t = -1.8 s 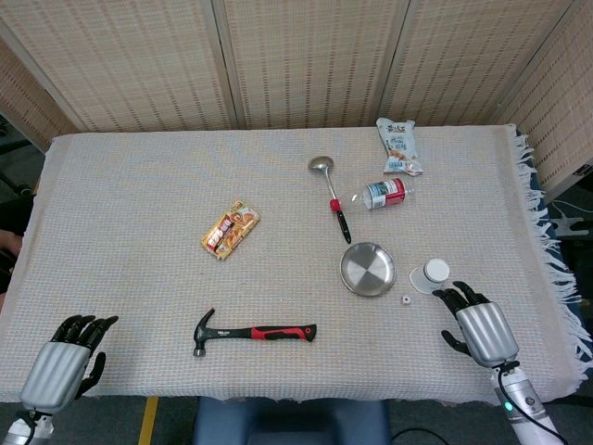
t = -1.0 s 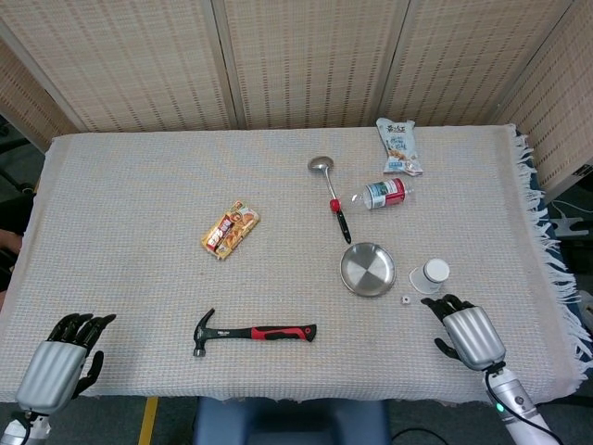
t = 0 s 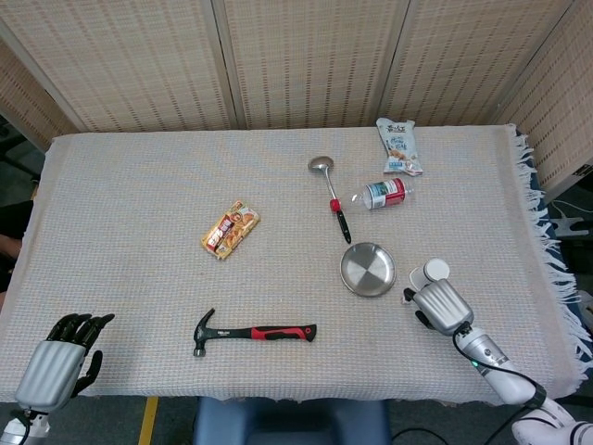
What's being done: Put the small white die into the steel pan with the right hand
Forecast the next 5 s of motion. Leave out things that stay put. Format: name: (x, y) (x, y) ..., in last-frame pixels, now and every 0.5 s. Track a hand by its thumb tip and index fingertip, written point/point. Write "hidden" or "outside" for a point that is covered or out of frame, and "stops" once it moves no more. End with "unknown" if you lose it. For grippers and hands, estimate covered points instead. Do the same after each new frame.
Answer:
small white die: (406, 299) (406, 299) (406, 299) (407, 301) (405, 304) (391, 286) (377, 274) stops
right robot hand: (417, 312)/(408, 299) (414, 307)/(405, 292) (413, 308)/(403, 293) (412, 308)/(405, 296) (409, 308)/(404, 299) (395, 292)/(390, 282) (387, 284)/(378, 263) (409, 288)/(397, 251) (429, 290)/(417, 258) (430, 284)/(420, 260) (439, 283)/(431, 262)

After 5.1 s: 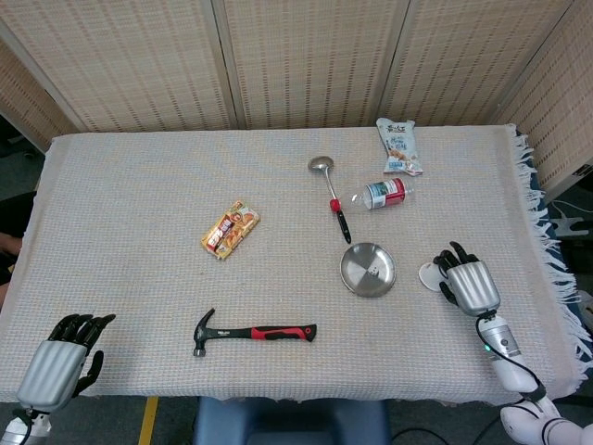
white paper cup: (438, 274) (439, 274) (424, 269) (392, 263) (380, 266) (378, 263) (375, 265) (385, 260) (389, 259) (383, 265) (383, 265)
right robot hand: (441, 283)/(434, 262) (442, 282)/(437, 262) (428, 278)/(423, 259) (398, 273)/(391, 254) (385, 273)/(378, 255) (378, 269)/(371, 252) (367, 273)/(362, 258) (377, 266)/(372, 251) (380, 265)/(375, 251) (373, 271)/(371, 259) (373, 270)/(371, 258)

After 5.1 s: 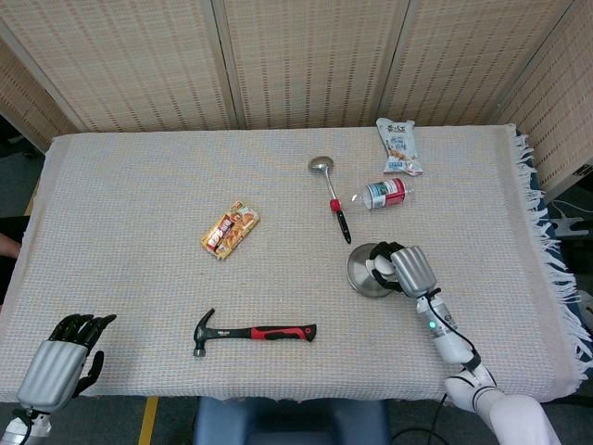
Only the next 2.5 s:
white paper cup: (383, 265) (384, 265) (436, 283) (443, 277) (435, 272) (435, 272)
right robot hand: (373, 270)/(371, 258) (374, 270)/(372, 258) (424, 286)/(423, 273) (433, 282)/(431, 269) (435, 287)/(432, 240) (432, 303)/(430, 251)

